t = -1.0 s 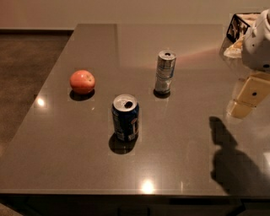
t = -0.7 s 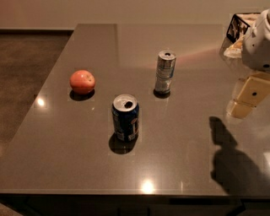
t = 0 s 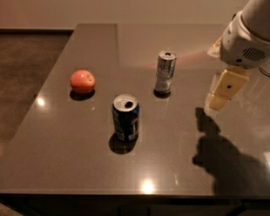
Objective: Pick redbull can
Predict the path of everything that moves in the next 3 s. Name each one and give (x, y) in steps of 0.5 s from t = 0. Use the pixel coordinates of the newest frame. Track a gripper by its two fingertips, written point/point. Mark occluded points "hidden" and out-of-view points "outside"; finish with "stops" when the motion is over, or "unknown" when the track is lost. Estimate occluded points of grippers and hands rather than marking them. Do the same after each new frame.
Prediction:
slim silver Red Bull can: (165, 72) (165, 72) (165, 72) (165, 72) (165, 70) (166, 68) (166, 65)
robot gripper: (209, 113)/(213, 89) (192, 103)/(196, 81) (177, 95)/(182, 76) (163, 88)/(170, 70) (159, 81)/(165, 66) (159, 73)/(164, 62) (159, 65)/(163, 58)

